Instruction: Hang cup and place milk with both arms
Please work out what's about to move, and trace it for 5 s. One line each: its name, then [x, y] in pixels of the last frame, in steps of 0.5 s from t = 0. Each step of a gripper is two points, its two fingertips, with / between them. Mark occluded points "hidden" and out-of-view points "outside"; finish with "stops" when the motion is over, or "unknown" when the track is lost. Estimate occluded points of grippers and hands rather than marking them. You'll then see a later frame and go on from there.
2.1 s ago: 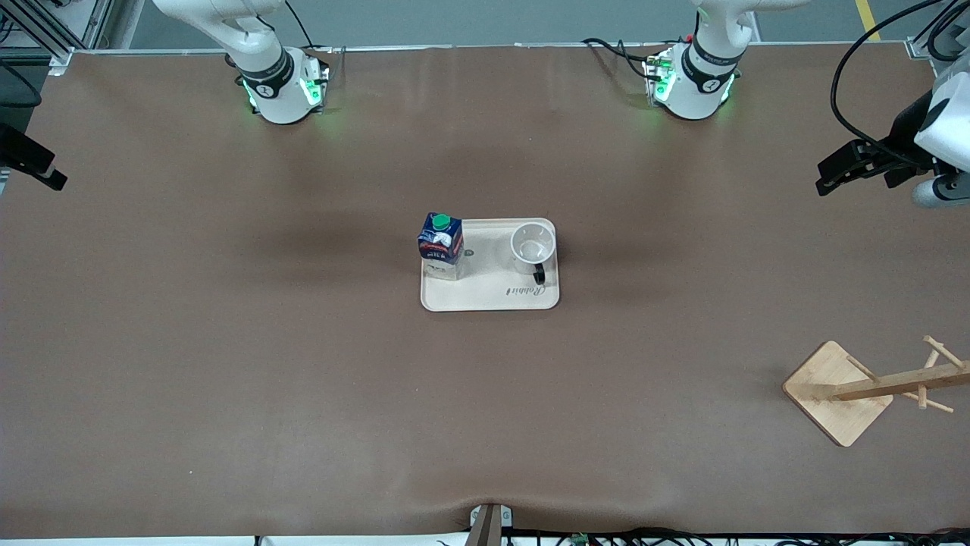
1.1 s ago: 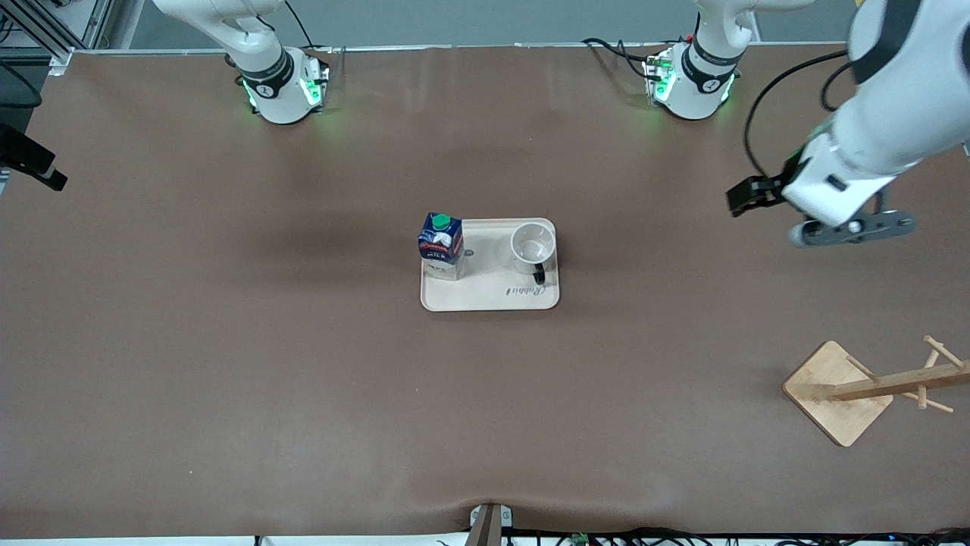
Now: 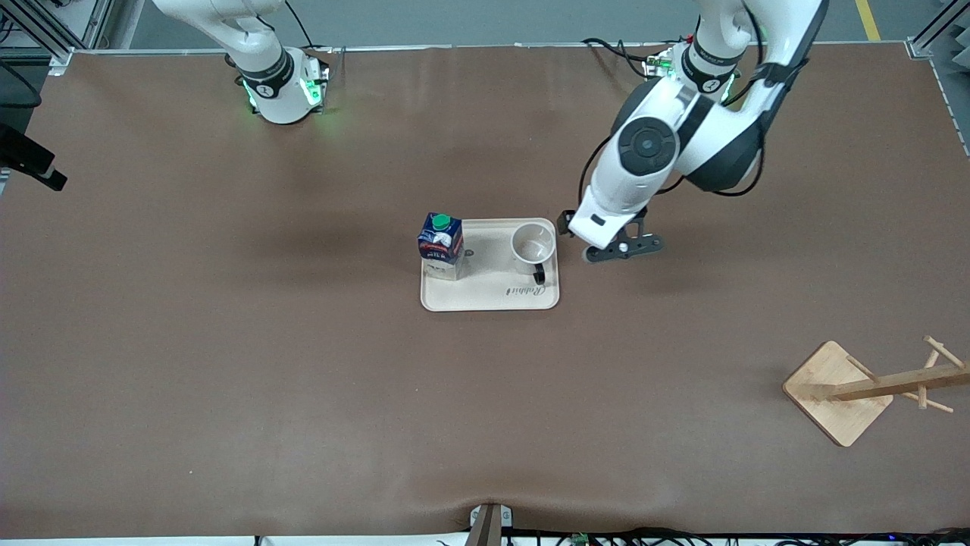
white smiley mug: [533, 249] [534, 249] [539, 255] [545, 262] [590, 269] [699, 275] [789, 284] [869, 287] [895, 308] [914, 312] [918, 317]
blue and white milk carton: [441, 246] [441, 246] [441, 246] [441, 246] [441, 246] [441, 246] [441, 246] [441, 246] [441, 246] [440, 246] [420, 253]
robot's left gripper: [574, 230]/[618, 222] [545, 239]/[582, 230] [539, 243]/[556, 237] [550, 250]/[553, 250] [615, 261]/[617, 261] [732, 274]/[735, 274] [824, 285]/[828, 286] [906, 289]/[910, 290] [929, 312]/[932, 313] [949, 316]/[953, 317] [951, 320]/[955, 321]
robot's right gripper: outside/[61, 185] [3, 181]/[65, 188] [13, 190]/[74, 196] [13, 190]/[74, 196] [39, 214]/[98, 221] [98, 230]/[153, 233] [222, 205]/[265, 220] [361, 204]/[402, 224] [421, 206]/[459, 227] [426, 213]/[457, 232] [411, 222]/[431, 238]

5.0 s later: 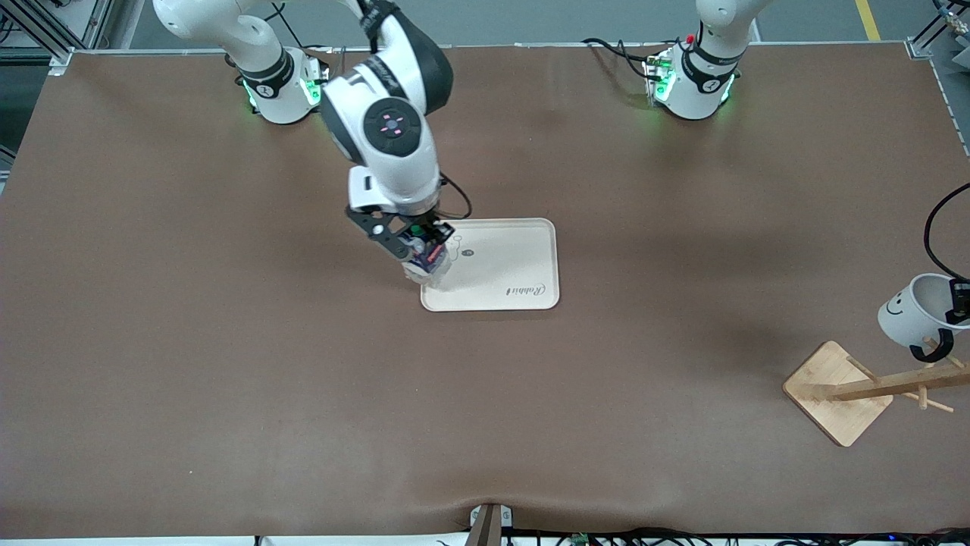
white smiley mug: [918, 314] [906, 370] [908, 359] stops
blue and white milk carton: [426, 253] [312, 241] [260, 249] [208, 257] stops
robot's left gripper: [952, 320]/[955, 320] [944, 323]/outside [927, 295]/outside [912, 246]/outside [885, 233]/[956, 233] [866, 196]/[941, 195] [862, 182]/[932, 179] [848, 175]/[915, 172] [828, 176]/[894, 173] [820, 175]/[884, 174] [821, 179]/[886, 178]
robot's right gripper: [415, 222]/[435, 238] [288, 215]/[310, 228] [163, 243]/[185, 250] [162, 238]/[181, 243] [165, 237]/[181, 243] [159, 227]/[194, 237] [131, 221]/[172, 232] [38, 256]/[90, 268] [28, 207]/[84, 218] [41, 194]/[96, 203] [28, 182]/[81, 193]

